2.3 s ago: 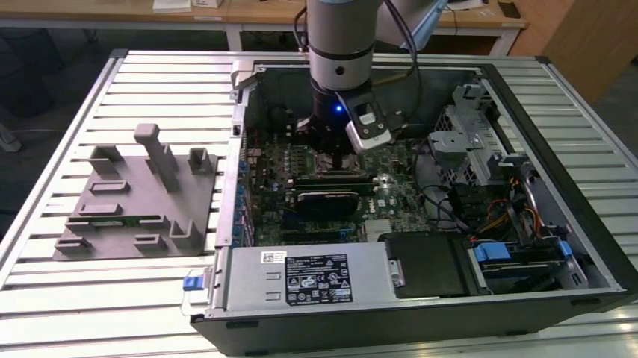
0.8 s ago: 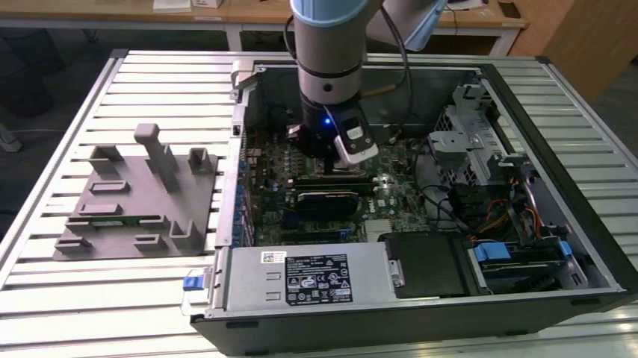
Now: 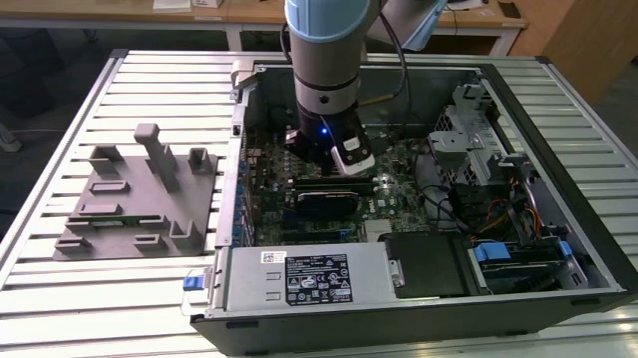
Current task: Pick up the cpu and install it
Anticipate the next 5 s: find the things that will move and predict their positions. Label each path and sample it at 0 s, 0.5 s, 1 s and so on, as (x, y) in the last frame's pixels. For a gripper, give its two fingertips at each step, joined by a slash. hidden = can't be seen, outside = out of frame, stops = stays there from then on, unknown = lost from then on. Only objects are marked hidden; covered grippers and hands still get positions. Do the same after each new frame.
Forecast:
gripper: (326, 172)/(326, 172) (325, 172)/(325, 172) (323, 172)/(323, 172) (321, 173)/(321, 173) (318, 173)/(318, 173) (316, 172)/(316, 172) stops

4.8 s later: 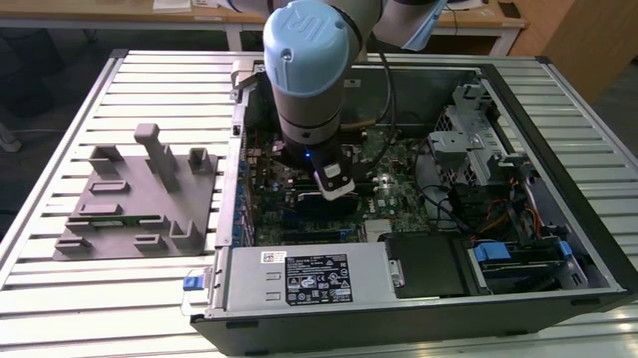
gripper: (314, 175)/(313, 175) (313, 175)/(313, 175) (313, 173)/(313, 173) (314, 170)/(313, 170) (314, 167)/(314, 167) (314, 167)/(314, 167) (318, 166)/(317, 165) (320, 164)/(320, 164) (321, 162)/(321, 162) (325, 161)/(324, 161) (329, 160)/(329, 160)

